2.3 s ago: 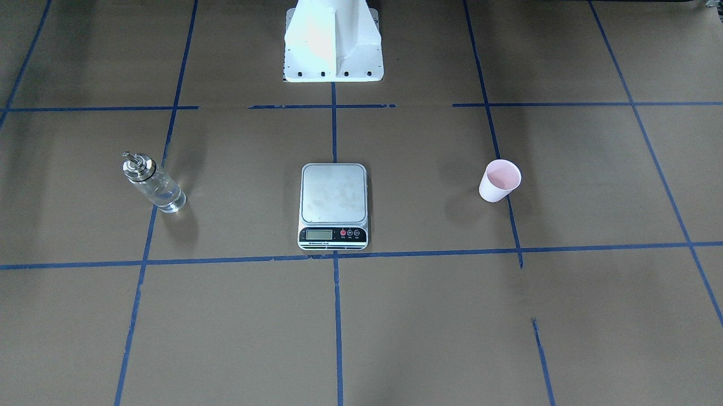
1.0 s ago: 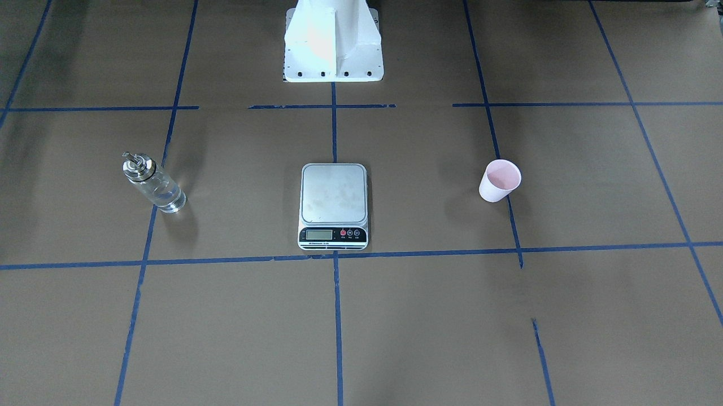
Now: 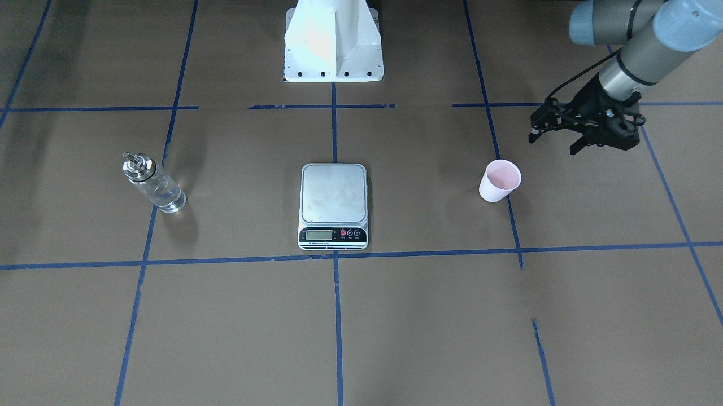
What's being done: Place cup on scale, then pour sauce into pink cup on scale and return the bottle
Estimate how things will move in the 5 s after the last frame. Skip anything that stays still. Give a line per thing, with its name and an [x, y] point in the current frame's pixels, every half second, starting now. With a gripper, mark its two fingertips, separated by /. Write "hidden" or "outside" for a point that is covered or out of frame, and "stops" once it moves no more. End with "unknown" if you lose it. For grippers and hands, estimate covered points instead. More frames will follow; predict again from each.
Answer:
pink cup: [498, 180] [498, 180] [498, 180] [498, 180] [497, 179] [444, 173] [387, 167] [340, 164] [335, 179] [334, 181] [333, 184]
robot's left gripper: [568, 152]/[530, 141] [544, 180]/[505, 172] [537, 185]/[501, 178] [528, 184]/[501, 179] [513, 181]/[512, 181] [490, 160]/[489, 160] [401, 138]/[400, 138] [360, 167]/[358, 167] [353, 176]/[352, 175] [349, 182]/[347, 182] [352, 182]/[342, 181]

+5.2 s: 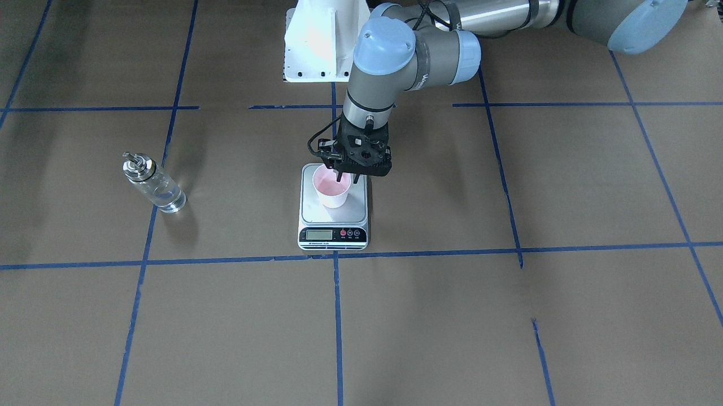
robot's left gripper: [352, 179]/[339, 177] [372, 153]/[346, 147] [390, 157]/[363, 151] [396, 160]/[369, 154] [409, 165]/[382, 160] [449, 182]/[422, 179] [501, 197]/[474, 194] [559, 208]/[530, 203] [566, 207]/[537, 203] stops
robot's right gripper: outside outside [59, 159]/[23, 176] [95, 136]/[63, 155] [155, 135]/[119, 154] [176, 137]/[139, 153] [173, 143]/[135, 156] [171, 150]/[131, 159] [172, 158]/[132, 165] [177, 168]/[137, 175] [181, 171]/[140, 177]

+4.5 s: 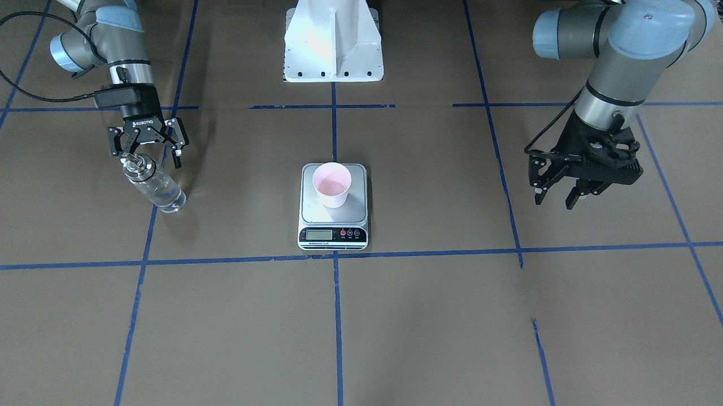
clear glass bottle with metal spout: [156, 185] [156, 185] [156, 185] [156, 185] [156, 185] [156, 185] [156, 185] [156, 186] [159, 185] [182, 177] [206, 168]
robot's right gripper: [177, 168]/[137, 175] [180, 171]/[140, 177] [185, 174]/[144, 180] [182, 178]/[141, 183] [178, 181]/[137, 186] [180, 185]/[138, 189] [181, 191]/[140, 195] [180, 196]/[145, 199] [174, 200]/[144, 203] [180, 198]/[147, 201] [211, 187]/[177, 187]

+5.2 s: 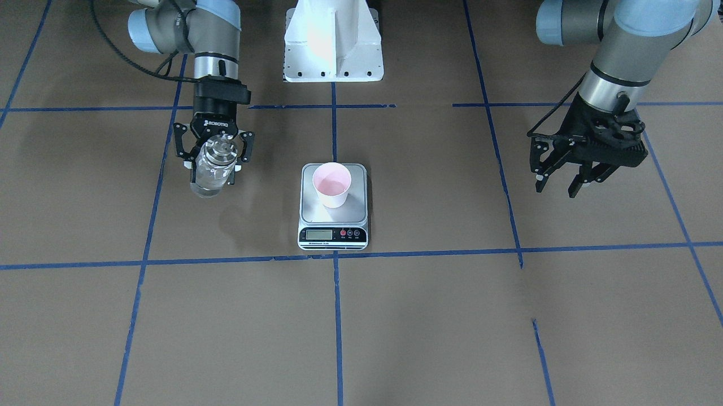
clear glass bottle with metal spout: [214, 166] [231, 161] [249, 156] [263, 155] [263, 165] [260, 173] [262, 178] stops
robot's right gripper: [227, 185]/[193, 184] [260, 173]/[228, 171] [272, 166]/[243, 163] [268, 173]/[241, 169] [267, 180]/[243, 177] [259, 188]/[240, 184] [260, 194]/[245, 189] [259, 198]/[248, 193] [259, 197]/[251, 191] stops

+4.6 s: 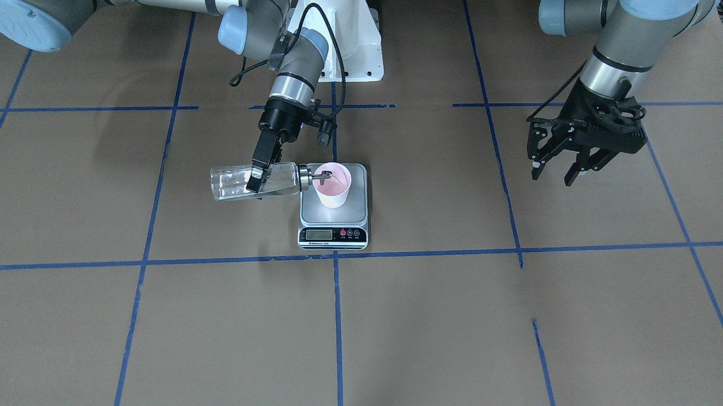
clear glass bottle with metal spout: [263, 180] [261, 179] [259, 178] [257, 177] [246, 171] [234, 165] [219, 161] [196, 160] [173, 158] [161, 164] [159, 173]
robot's right gripper: [256, 197]/[252, 192] [253, 198]/[250, 192] [250, 198]/[247, 192] [253, 195]/[245, 187] [263, 197]/[244, 191] [262, 195]/[236, 193] [235, 175]/[202, 176] [202, 167]/[168, 172] [189, 171]/[156, 176] [179, 177]/[148, 181] [174, 186]/[143, 189]

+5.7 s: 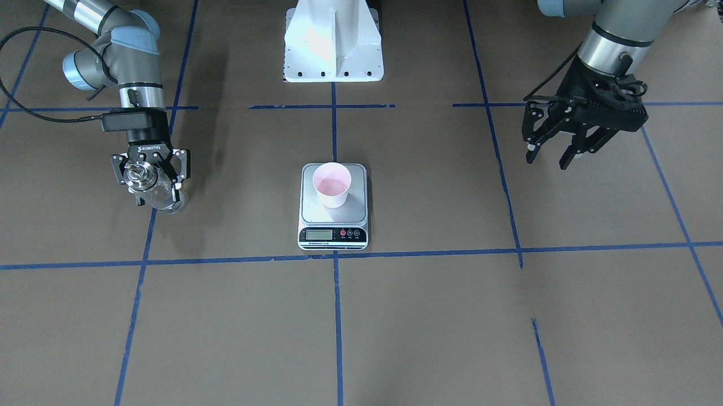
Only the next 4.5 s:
robot's right gripper: [175, 202]/[144, 205] [174, 204]/[143, 207] [172, 204]/[141, 207] [177, 201]/[135, 205] [173, 199]/[130, 203] [173, 195]/[129, 198] [172, 181]/[128, 186] [173, 170]/[130, 175] [155, 159]/[113, 165] [135, 151]/[95, 160]

